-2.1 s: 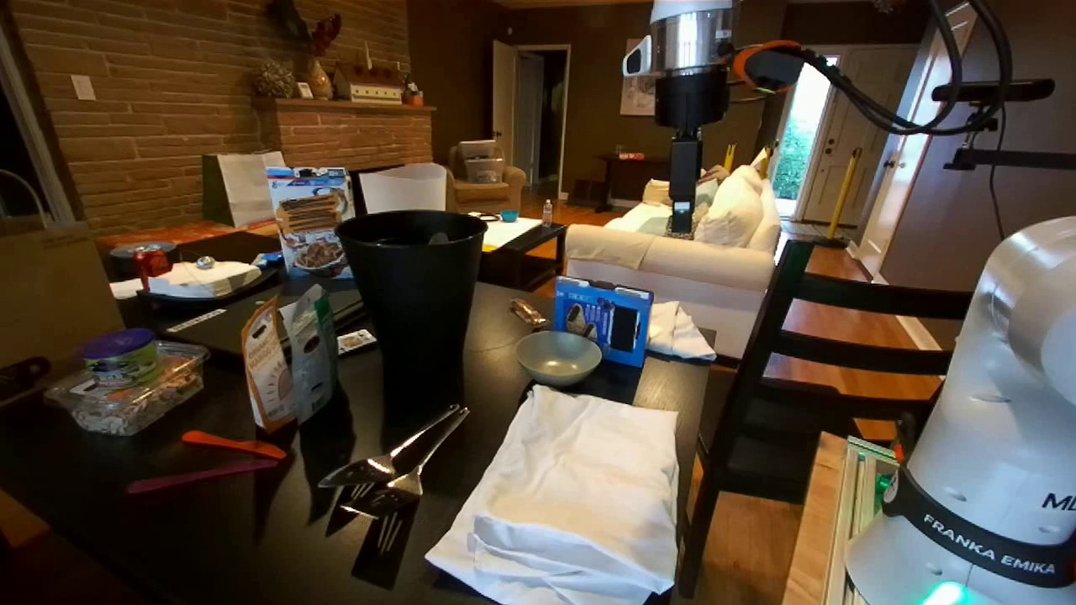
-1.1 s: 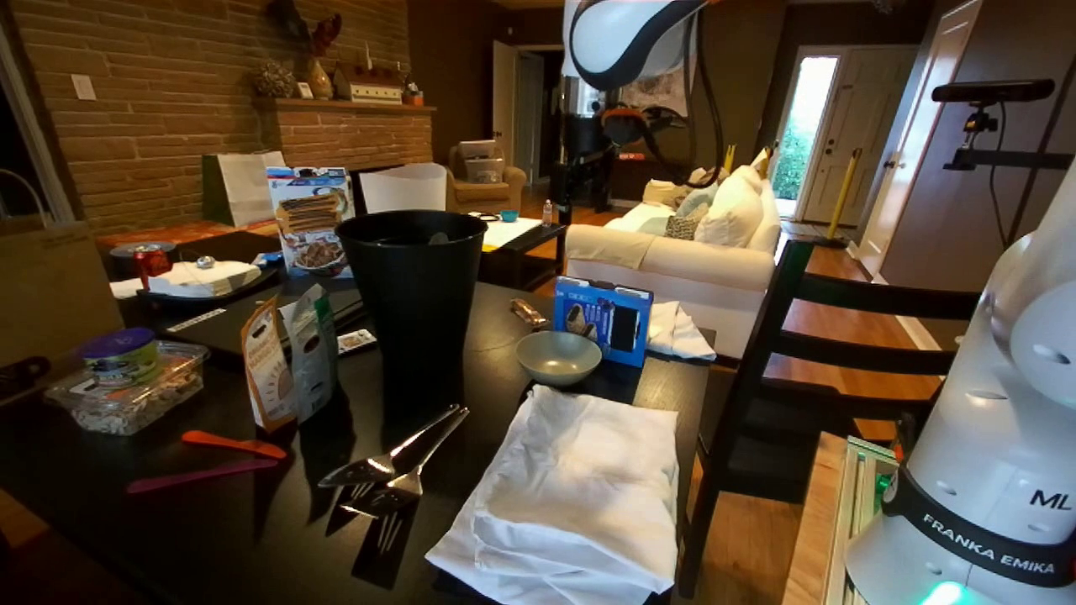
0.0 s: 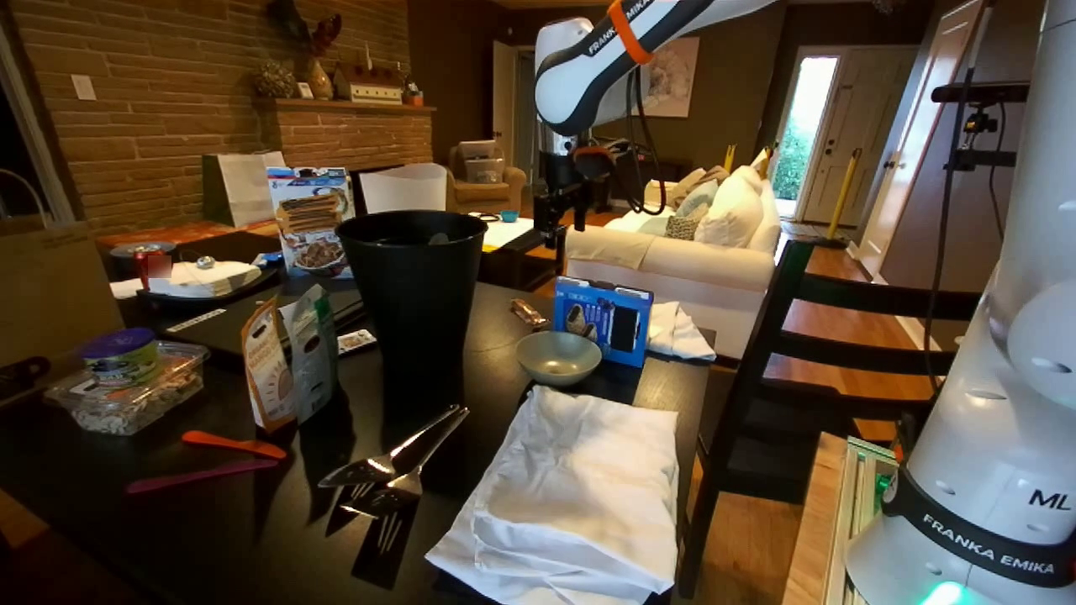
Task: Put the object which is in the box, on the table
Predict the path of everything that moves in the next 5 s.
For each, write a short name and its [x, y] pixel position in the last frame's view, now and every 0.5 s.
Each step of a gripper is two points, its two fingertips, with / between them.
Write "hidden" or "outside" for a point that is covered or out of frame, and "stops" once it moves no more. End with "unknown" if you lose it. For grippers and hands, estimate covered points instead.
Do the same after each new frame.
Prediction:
blue snack box: [602, 321] [602, 321] [602, 321] [602, 321] [602, 321] [611, 323] [613, 324] [612, 323] [602, 311] [571, 274] [541, 237]
gripper: [579, 230]/[553, 247] [569, 252]/[549, 270] [566, 268]/[549, 285] [566, 283]/[549, 300] [575, 293]/[559, 310] [589, 301]/[572, 318] [591, 307]/[578, 319] [589, 310]/[582, 316] [582, 298]/[575, 304] [550, 262]/[544, 266] [519, 208]/[514, 209]

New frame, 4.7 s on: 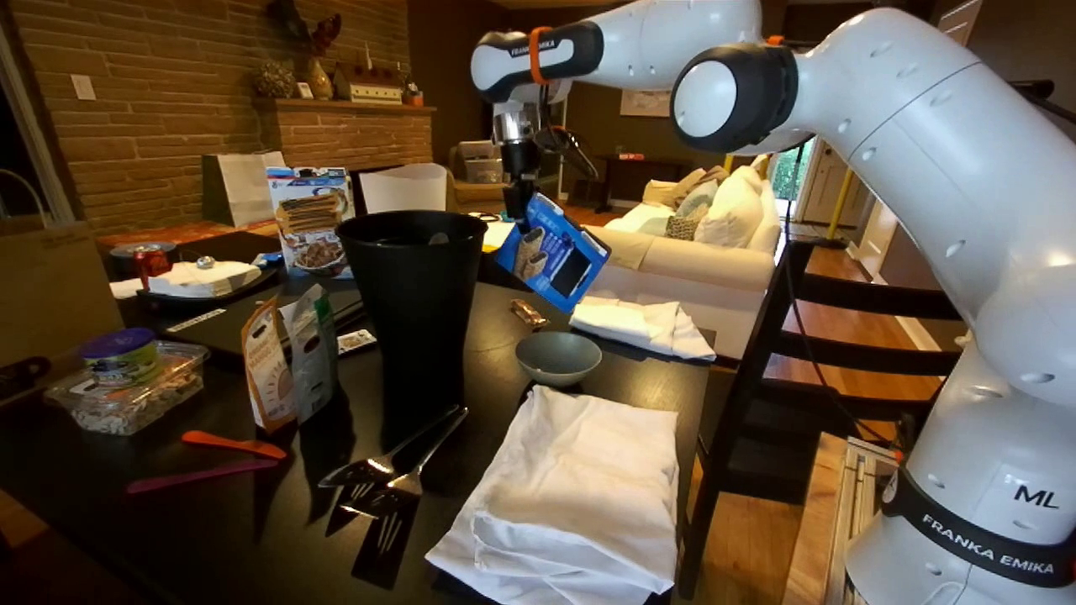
blue snack box: [553, 252] [531, 224] [541, 224] [567, 231] [570, 234] [564, 235] [550, 234] [551, 243] [553, 249] [546, 242] [541, 237]
gripper: [534, 233]/[528, 235] [513, 199]/[509, 199] [523, 199]/[523, 196] [551, 205]/[553, 201] [556, 208]/[559, 205] [552, 201]/[558, 199] [542, 195]/[551, 193] [545, 204]/[555, 202] [552, 214]/[564, 212] [554, 211]/[567, 210] [545, 203]/[556, 203]

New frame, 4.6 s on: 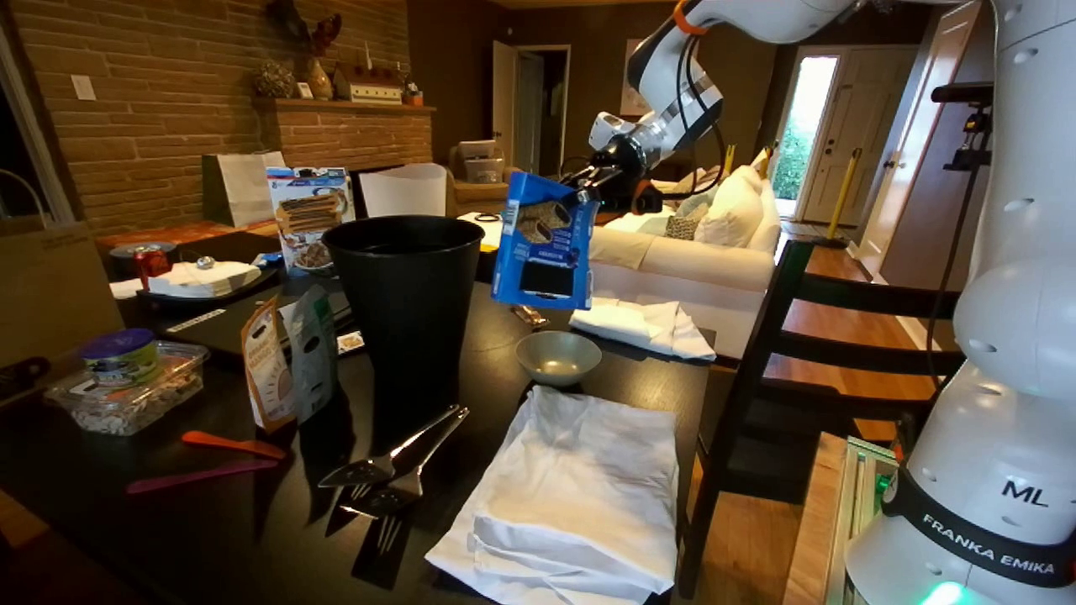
blue snack box: [545, 240] [541, 236] [537, 231] [534, 227] [542, 224] [548, 220] [550, 216] [552, 211] [557, 214] [564, 220] [564, 230]
gripper: [553, 210]/[565, 210] [543, 202]/[554, 203] [543, 206]/[554, 207] [548, 199]/[559, 200] [561, 193]/[571, 194] [564, 194]/[575, 194] [567, 194]/[578, 194] [572, 186]/[582, 185] [573, 188]/[584, 187] [587, 196]/[599, 198] [588, 209]/[600, 212]

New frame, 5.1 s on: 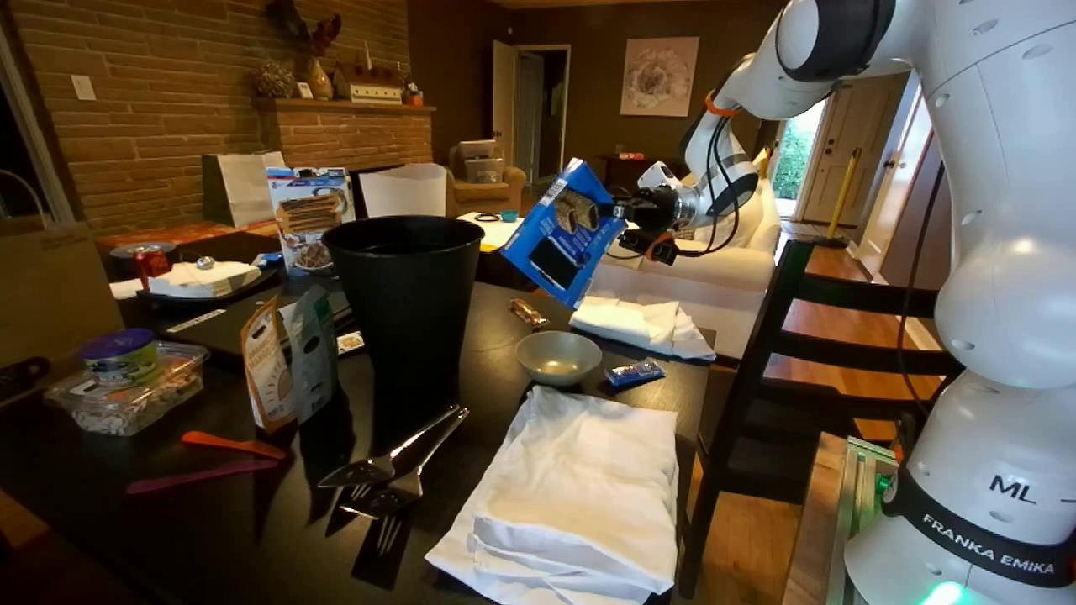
blue snack box: [563, 232] [562, 230] [558, 224] [555, 218] [551, 215] [548, 215] [553, 203] [552, 205] [557, 217] [552, 230] [554, 270]
gripper: [587, 211]/[599, 214] [586, 209]/[598, 212] [583, 198]/[595, 200] [579, 196]/[591, 198] [575, 197]/[587, 198] [571, 197]/[583, 197] [576, 182]/[589, 183] [576, 184]/[589, 186] [577, 190]/[592, 193] [564, 194]/[583, 196] [559, 231]/[579, 232]

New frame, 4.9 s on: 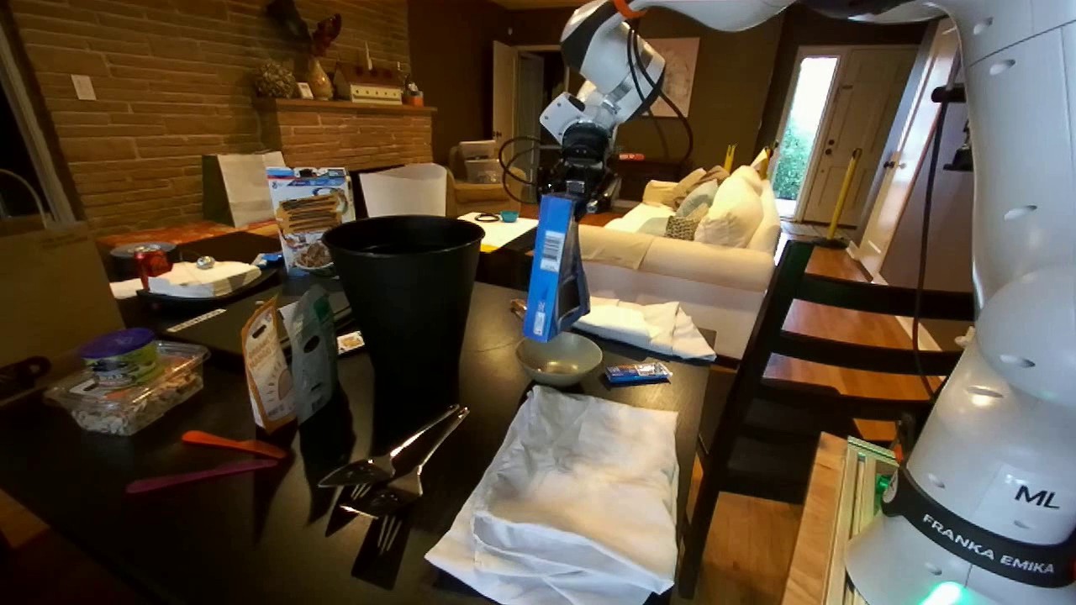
blue snack box: [555, 267] [552, 277] [534, 275] [507, 278] [504, 285] [509, 292] [509, 299] [505, 306] [504, 310] [501, 323] [498, 352]
gripper: [559, 222]/[580, 224] [553, 241]/[573, 242] [537, 244]/[556, 246] [503, 255]/[521, 258] [505, 259]/[523, 261] [512, 277]/[529, 276] [511, 288]/[528, 286] [507, 298]/[523, 294] [505, 305]/[520, 302] [503, 308]/[521, 305] [491, 306]/[533, 300]

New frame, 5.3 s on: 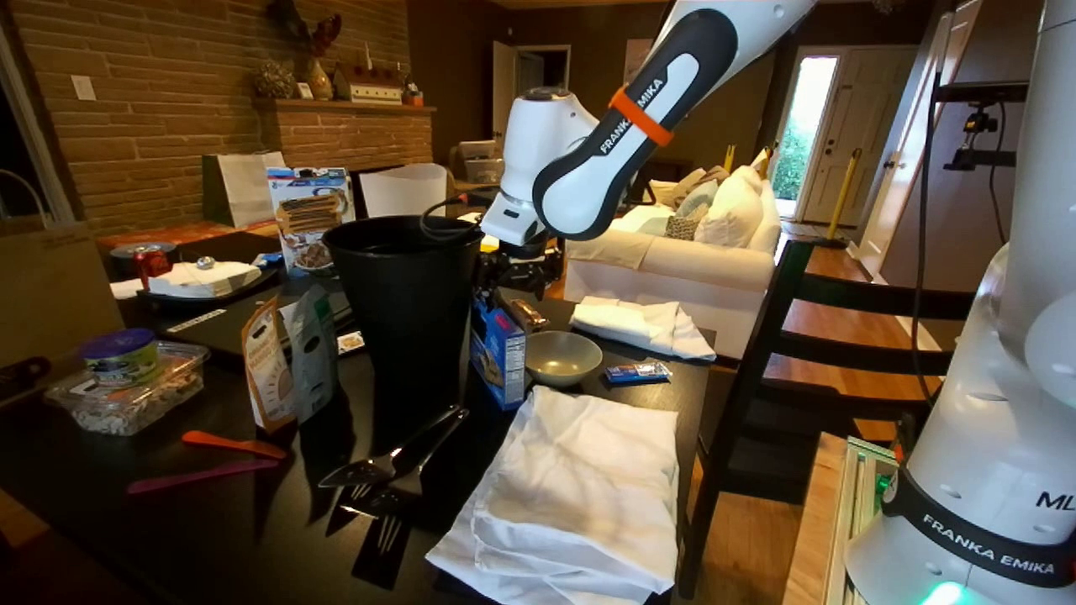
gripper: [491, 303]/[536, 297] [504, 278]/[552, 276] [546, 243]/[595, 248] [607, 237]/[655, 244] [625, 243]/[673, 250] [635, 269]/[683, 274] [641, 294]/[687, 308] [653, 302]/[693, 324] [645, 315]/[682, 340] [632, 326]/[669, 349] [623, 348]/[659, 369]

